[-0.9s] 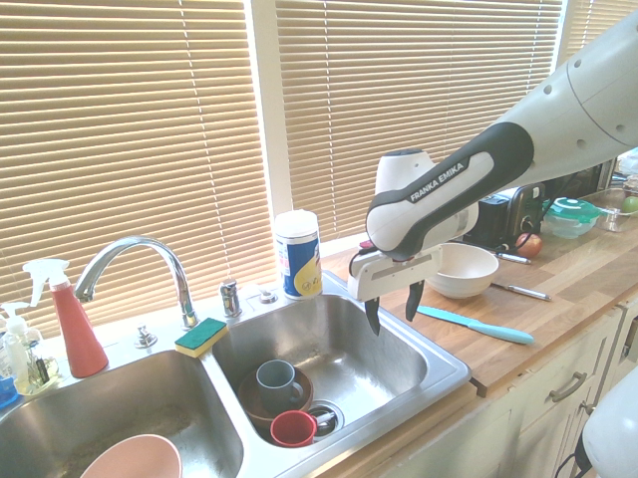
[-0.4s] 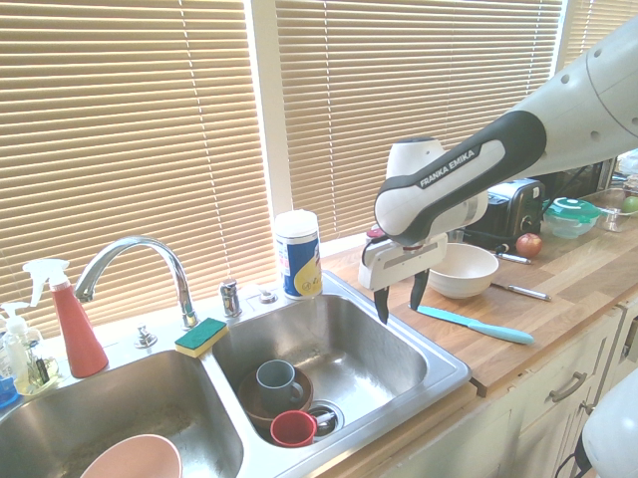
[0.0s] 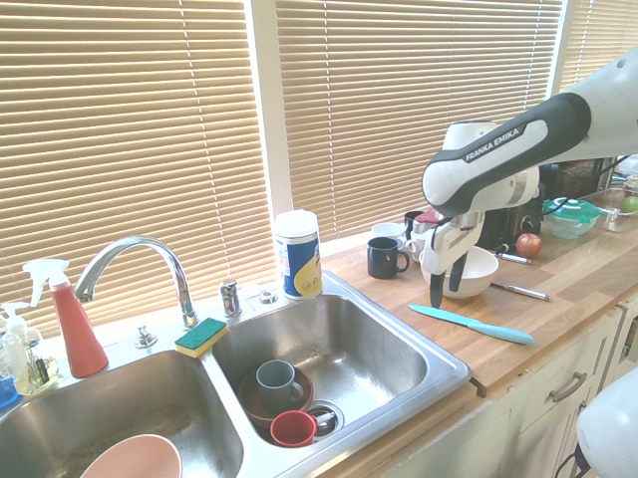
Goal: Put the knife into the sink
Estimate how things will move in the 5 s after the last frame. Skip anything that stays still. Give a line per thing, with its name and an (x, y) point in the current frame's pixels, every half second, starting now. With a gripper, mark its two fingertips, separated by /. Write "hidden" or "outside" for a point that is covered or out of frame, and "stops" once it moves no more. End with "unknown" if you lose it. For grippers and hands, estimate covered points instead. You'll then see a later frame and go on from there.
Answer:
light blue knife: (472, 325) (472, 325) (472, 325) (472, 325) (472, 325) (471, 325) (470, 326) (470, 326) (464, 288) (450, 267) (426, 262)
robot gripper: (436, 307)/(453, 292) (469, 312)/(485, 295) (480, 324)/(494, 306) (473, 333)/(489, 314) (470, 339)/(486, 319) (468, 337)/(482, 322) (471, 334)/(479, 325) (472, 333)/(479, 325) (464, 294)/(472, 287) (449, 274)/(458, 268) (425, 270)/(434, 265)

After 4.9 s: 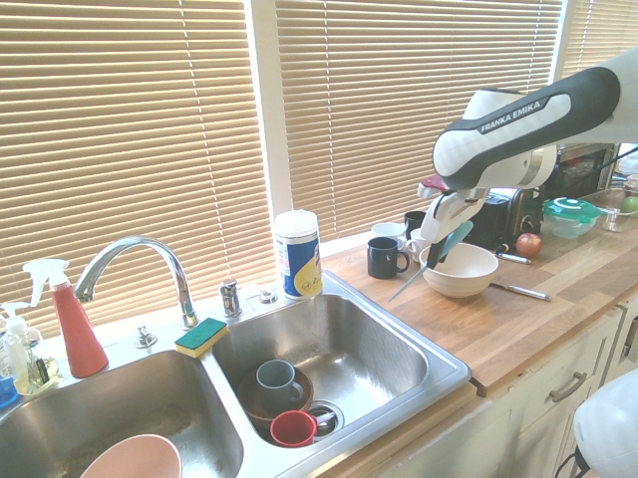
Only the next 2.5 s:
light blue knife: (432, 260) (386, 275) (350, 322) (331, 354) (326, 377) (323, 399)
robot gripper: (431, 268)/(441, 263) (384, 284)/(394, 277) (347, 332)/(359, 325) (331, 361)/(343, 354) (330, 381)/(342, 375) (332, 401)/(346, 395)

